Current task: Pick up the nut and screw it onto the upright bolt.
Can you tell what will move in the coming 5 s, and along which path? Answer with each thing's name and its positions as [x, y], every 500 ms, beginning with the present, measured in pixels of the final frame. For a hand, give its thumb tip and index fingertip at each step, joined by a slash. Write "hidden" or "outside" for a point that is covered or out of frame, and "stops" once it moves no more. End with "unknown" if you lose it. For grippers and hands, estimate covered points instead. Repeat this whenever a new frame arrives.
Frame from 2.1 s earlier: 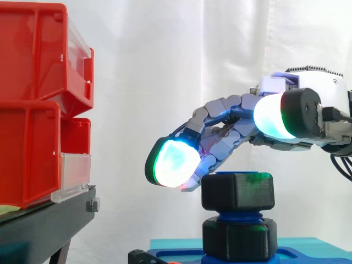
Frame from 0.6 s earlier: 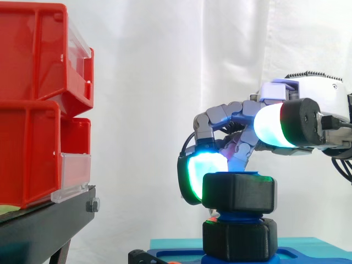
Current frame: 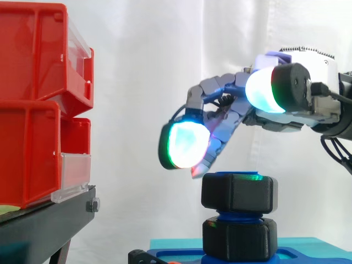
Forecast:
five-fingered robot hand: [248, 88]/[182, 166] [256, 69]/[145, 144] [265, 88]/[154, 170] [269, 117]/[177, 200] [264, 123]/[192, 201] [254, 100]/[181, 178] [249, 82]/[173, 163] [262, 88]/[177, 180] [264, 92]/[185, 182] [260, 95]/[198, 180] [256, 98]/[211, 177]

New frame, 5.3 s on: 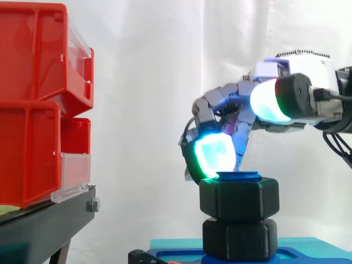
five-fingered robot hand: [253, 100]/[219, 176] [259, 99]/[195, 181] [265, 97]/[171, 186] [269, 106]/[171, 194] [269, 115]/[181, 199] [264, 97]/[173, 181] [259, 79]/[164, 162] [258, 69]/[158, 151] [268, 91]/[161, 174] [276, 111]/[165, 193] [275, 128]/[184, 206]

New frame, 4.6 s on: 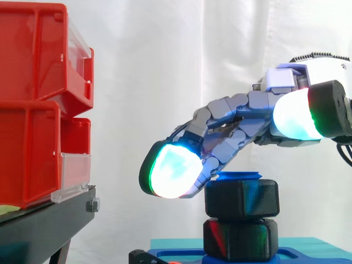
five-fingered robot hand: [276, 114]/[166, 195] [273, 130]/[192, 207] [265, 128]/[208, 203] [264, 109]/[184, 185] [263, 90]/[160, 168] [274, 104]/[157, 179] [279, 127]/[164, 196] [277, 135]/[181, 203] [274, 144]/[198, 211] [272, 128]/[189, 197] [269, 107]/[173, 177]

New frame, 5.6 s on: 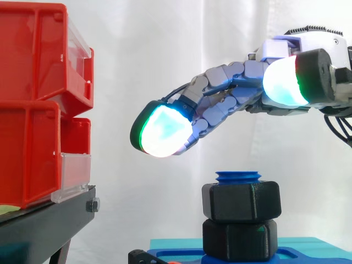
five-fingered robot hand: [266, 81]/[155, 153] [276, 114]/[164, 183] [287, 147]/[173, 212] [283, 136]/[174, 201] [280, 125]/[175, 191] [277, 113]/[177, 181] [284, 117]/[177, 189] [284, 138]/[183, 202] [278, 146]/[201, 209] [273, 146]/[216, 208] [270, 120]/[182, 183]

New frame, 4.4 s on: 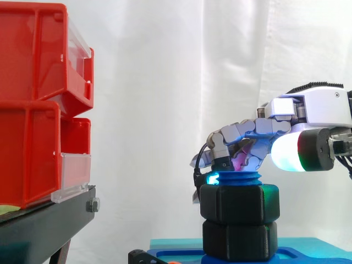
five-fingered robot hand: [274, 152]/[224, 214] [267, 125]/[184, 185] [281, 102]/[177, 178] [284, 121]/[175, 194] [286, 140]/[178, 205] [288, 160]/[183, 213] [286, 161]/[199, 219] [283, 163]/[214, 225] [288, 142]/[222, 206] [304, 86]/[218, 149] [337, 64]/[268, 130]

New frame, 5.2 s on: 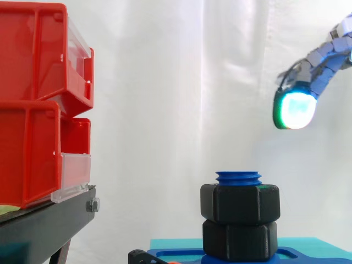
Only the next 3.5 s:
five-fingered robot hand: [351, 58]/[294, 126] [351, 62]/[319, 125] [351, 50]/[328, 109] [351, 38]/[336, 93] [351, 40]/[340, 94] stops

